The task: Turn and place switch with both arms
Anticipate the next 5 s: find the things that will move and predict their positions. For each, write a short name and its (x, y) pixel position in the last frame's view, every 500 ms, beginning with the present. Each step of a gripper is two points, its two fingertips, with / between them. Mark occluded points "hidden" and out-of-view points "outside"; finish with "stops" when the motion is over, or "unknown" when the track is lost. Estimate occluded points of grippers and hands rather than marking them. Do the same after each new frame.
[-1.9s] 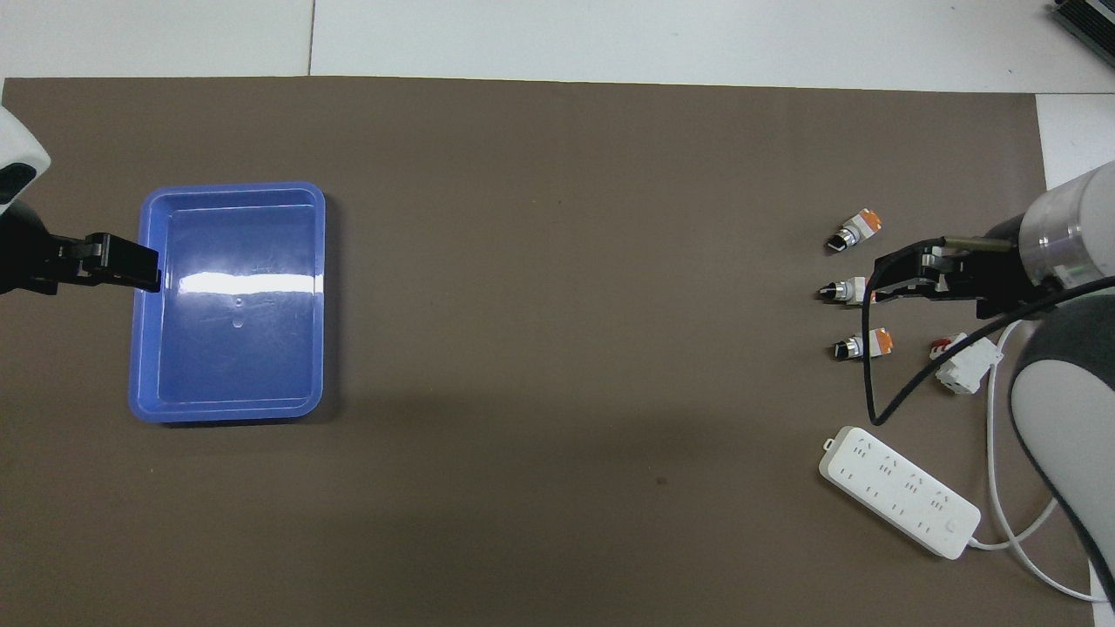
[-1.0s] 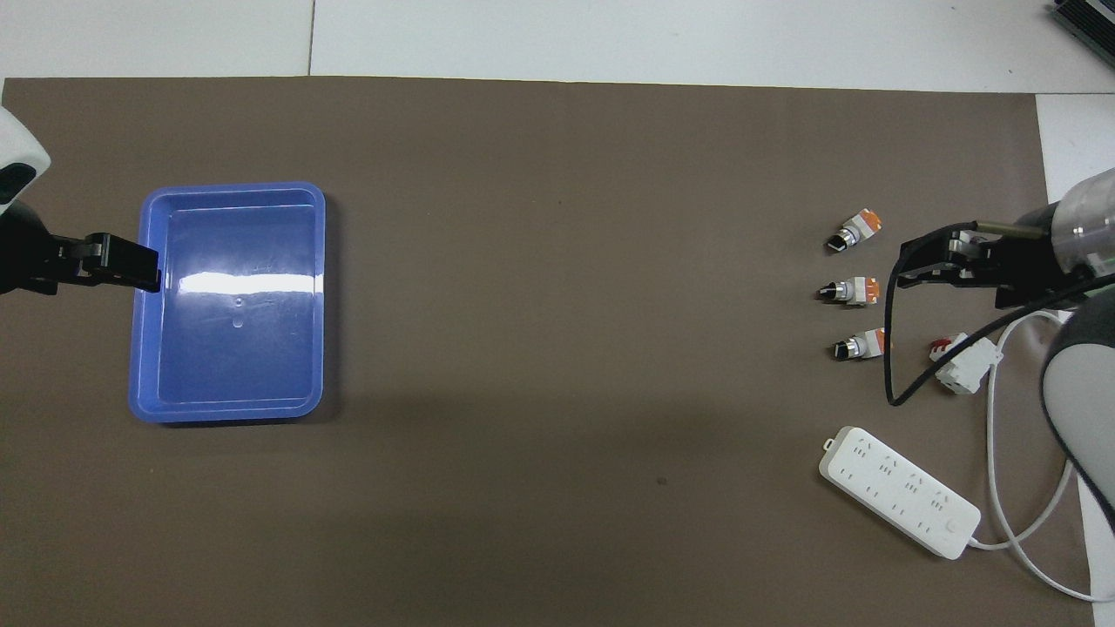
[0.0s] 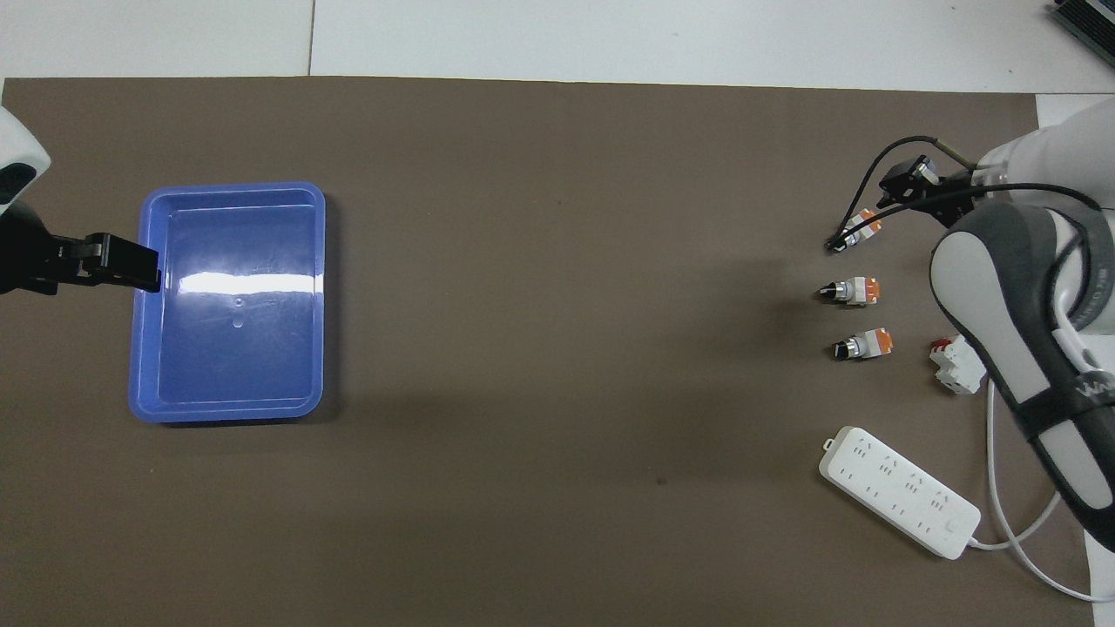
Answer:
white and orange switch with black knob: (854, 230) (854, 230) (854, 230) (854, 230) (845, 229) (745, 249) (624, 283) (549, 298) (508, 293) (468, 316) (457, 322)
robot's left gripper: (146, 281)/(47, 284) (146, 281)/(47, 284) (146, 281)/(47, 284) (146, 281)/(47, 284) (146, 281)/(47, 284) (149, 283)/(51, 286) (228, 283)/(151, 294) (350, 291)/(303, 298) (436, 306)/(408, 310) (449, 303)/(429, 307) (437, 297)/(419, 310)
robot's right gripper: (932, 245)/(881, 202) (905, 254)/(864, 211) (878, 250)/(842, 210) (868, 238)/(844, 209) (858, 232)/(842, 212) (761, 256)/(746, 231) (628, 298)/(617, 268) (559, 314)/(550, 277) (515, 313)/(513, 274) (463, 344)/(462, 306) (462, 344)/(461, 306)

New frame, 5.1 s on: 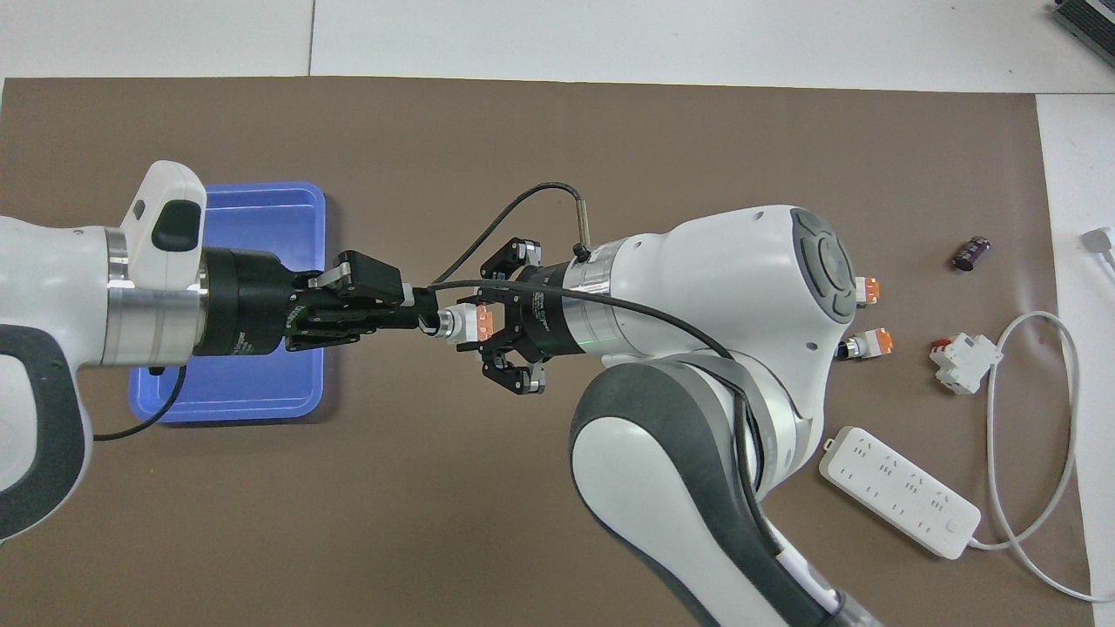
robot's left gripper: (430, 299)/(413, 313) (421, 322)/(405, 346) (422, 323)/(411, 345) (426, 308)/(417, 329) (425, 306)/(416, 326) (427, 313)/(423, 322) (427, 314)/(423, 321) (429, 316)/(423, 319) stops

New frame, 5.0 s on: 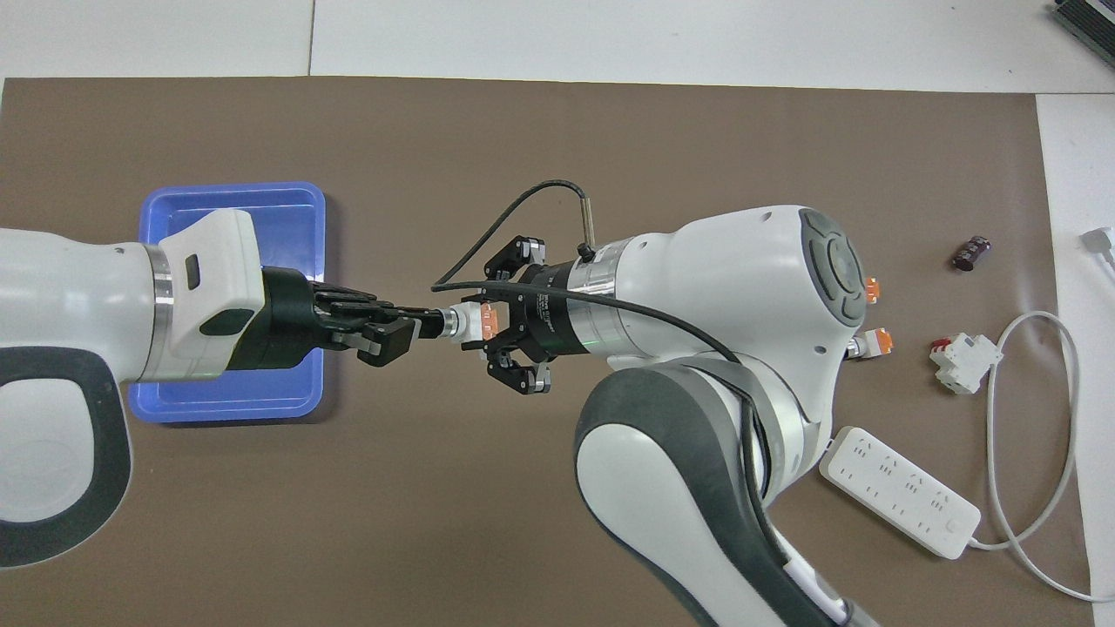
white and orange switch with black knob: (460, 322) (449, 324) (358, 326) (218, 365) (172, 363) (183, 374) (200, 385) stops
robot's left gripper: (432, 323)/(427, 320) (428, 330)/(422, 326) (329, 325)/(322, 323) (182, 363)/(175, 362) (142, 364)/(134, 364) (134, 346)/(119, 346) (125, 295)/(71, 296) (146, 287)/(86, 287) (162, 311)/(95, 307) (170, 320)/(89, 317) (175, 327)/(75, 326)
robot's right gripper: (467, 343)/(466, 304) (466, 348)/(464, 296) (485, 351)/(480, 267) (570, 308)/(552, 217) (668, 266)/(624, 191) (805, 228)/(734, 189) (924, 258)/(839, 240) (998, 271)/(904, 252) (991, 285)/(895, 269) (1004, 294)/(909, 281) (1014, 302)/(922, 288)

